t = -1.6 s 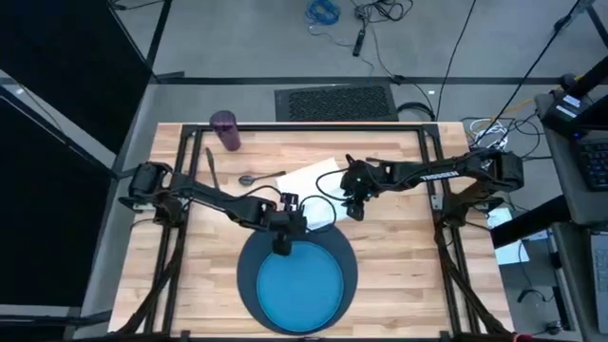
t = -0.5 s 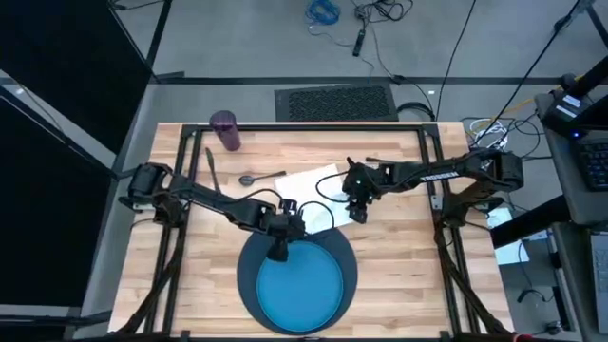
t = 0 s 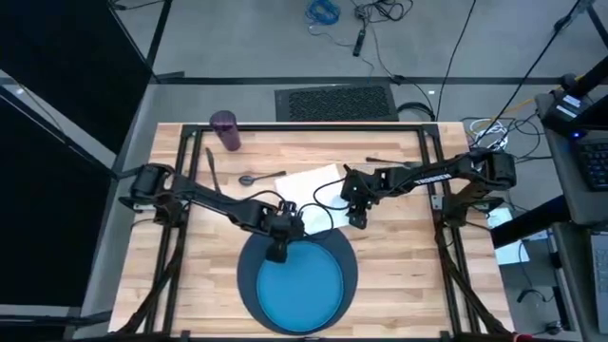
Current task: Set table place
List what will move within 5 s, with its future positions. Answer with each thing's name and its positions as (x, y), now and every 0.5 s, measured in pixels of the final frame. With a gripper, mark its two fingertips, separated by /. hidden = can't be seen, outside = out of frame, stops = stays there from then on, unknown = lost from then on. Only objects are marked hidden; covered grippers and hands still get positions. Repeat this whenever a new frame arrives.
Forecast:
left gripper: (288, 246)/(295, 227) (287, 247)/(294, 228) (286, 247)/(293, 229) (286, 248)/(293, 230) (285, 245)/(291, 226) (286, 238)/(289, 218) (285, 229)/(287, 209) (283, 226)/(285, 208) (285, 224)/(286, 209) (286, 221)/(287, 211) (287, 218)/(288, 211)

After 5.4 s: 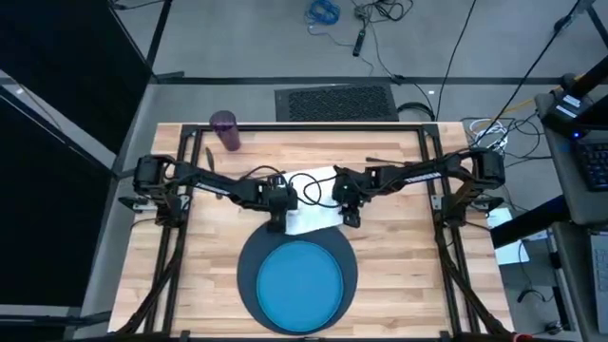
left gripper: (288, 216)/(289, 212) (287, 215)/(288, 211) (288, 215)/(289, 211) (287, 215)/(288, 207) (286, 213)/(287, 198) (282, 200)/(281, 184) (277, 187)/(275, 169) (273, 180)/(269, 162) (271, 182)/(264, 165) (274, 184)/(267, 168) (276, 184)/(269, 169)
right gripper: (339, 214)/(339, 210) (340, 209)/(339, 203) (342, 203)/(340, 191) (340, 193)/(338, 178) (336, 181)/(336, 166) (336, 171)/(337, 157) (336, 161)/(337, 149) (336, 157)/(336, 145) (333, 161)/(333, 150) (330, 166)/(330, 155) (329, 167)/(330, 158)

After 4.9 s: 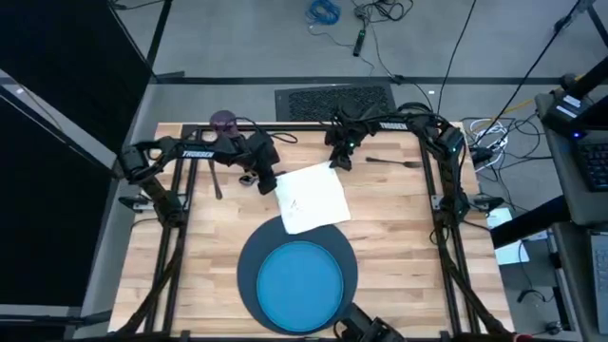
white paper napkin: (311, 197) (311, 197) (311, 197) (311, 197) (311, 197) (312, 197) (312, 196) (312, 196) (313, 188) (313, 178) (313, 166)
left gripper: (275, 184)/(269, 169) (276, 184)/(269, 170) (277, 183)/(271, 170) (277, 181)/(273, 171) (278, 178)/(275, 172) (278, 176)/(277, 173) (279, 175)/(277, 172) (279, 174)/(277, 171) (281, 169)/(279, 166) (283, 163)/(281, 160) (285, 155)/(284, 152)
right gripper: (330, 167)/(330, 158) (328, 167)/(329, 158) (328, 166)/(329, 158) (328, 167)/(329, 160) (328, 167)/(329, 162) (328, 167)/(329, 163) (328, 165)/(329, 162) (328, 164)/(329, 161) (332, 158)/(333, 155) (338, 150)/(339, 147) (341, 141)/(342, 138)

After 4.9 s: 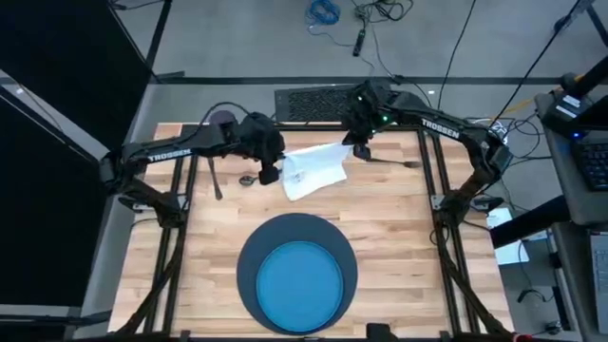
white paper napkin: (313, 170) (309, 149) (312, 154) (319, 181) (321, 188) stops
left gripper: (284, 159)/(283, 156) (287, 140)/(286, 137) (291, 153)/(290, 150) (295, 190)/(295, 187) (298, 202)/(298, 199) (296, 200)/(296, 197) (296, 201)/(296, 197) (296, 202)/(296, 195) (297, 205)/(297, 191) (295, 209)/(297, 191) (287, 216)/(299, 200)
right gripper: (342, 144)/(343, 142) (339, 129)/(339, 126) (339, 138)/(339, 135) (344, 165)/(344, 162) (346, 174)/(346, 171) (343, 173)/(343, 170) (342, 172)/(342, 169) (341, 173)/(341, 166) (338, 166)/(338, 154) (338, 153)/(338, 138) (354, 145)/(353, 127)

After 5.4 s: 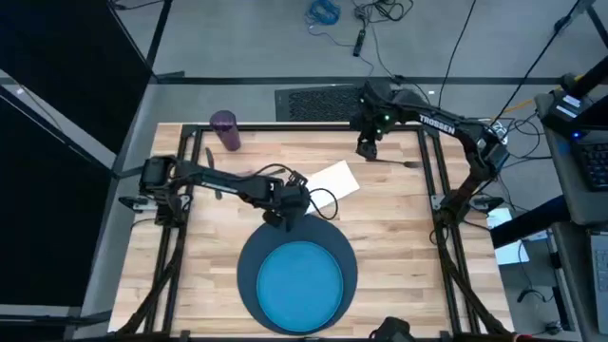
left gripper: (290, 222)/(305, 207) (292, 222)/(307, 207) (295, 219)/(310, 205) (294, 220)/(308, 206) (294, 220)/(307, 206) (281, 199)/(288, 182) (269, 178)/(269, 158) (255, 162)/(255, 141) (253, 179)/(250, 160) (286, 176)/(283, 163) (299, 167)/(296, 155)
right gripper: (356, 149)/(354, 131) (357, 152)/(356, 133) (358, 153)/(357, 134) (358, 153)/(357, 134) (358, 153)/(357, 134) (357, 159)/(356, 141) (357, 165)/(354, 149) (370, 169)/(366, 153) (383, 172)/(384, 158) (357, 177)/(357, 162) (346, 168)/(347, 153)

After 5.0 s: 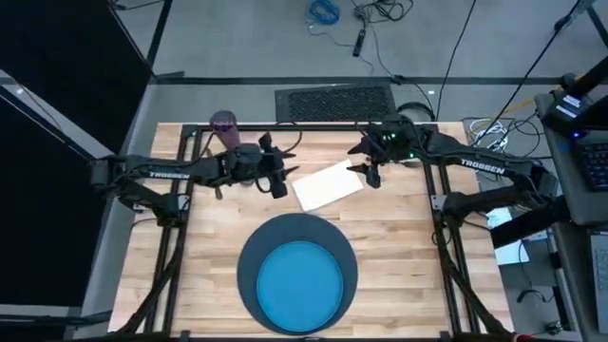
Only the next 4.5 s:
left gripper: (299, 167)/(296, 155) (302, 191)/(301, 179) (300, 195)/(301, 182) (297, 199)/(300, 185) (295, 202)/(301, 187) (295, 202)/(301, 188) (293, 202)/(299, 188) (292, 203)/(298, 190) (293, 203)/(297, 195) (286, 201)/(289, 198)

